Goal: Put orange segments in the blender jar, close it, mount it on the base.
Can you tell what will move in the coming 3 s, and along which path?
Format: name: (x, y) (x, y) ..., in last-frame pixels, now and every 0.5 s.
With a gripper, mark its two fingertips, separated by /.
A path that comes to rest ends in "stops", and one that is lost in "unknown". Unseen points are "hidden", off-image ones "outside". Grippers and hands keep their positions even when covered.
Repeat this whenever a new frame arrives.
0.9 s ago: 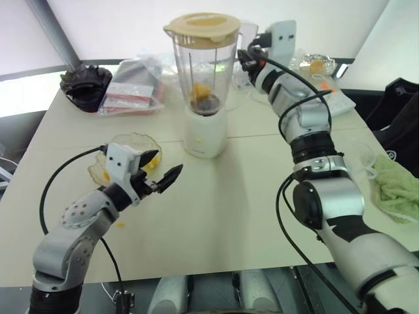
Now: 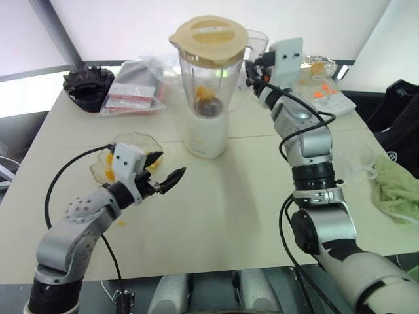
right gripper: (246, 61)/(253, 59) (244, 59)/(251, 57) (244, 61)/(251, 59) (242, 63)/(250, 61) (240, 65)/(248, 62) (238, 71)/(249, 67) (238, 98)/(261, 85)

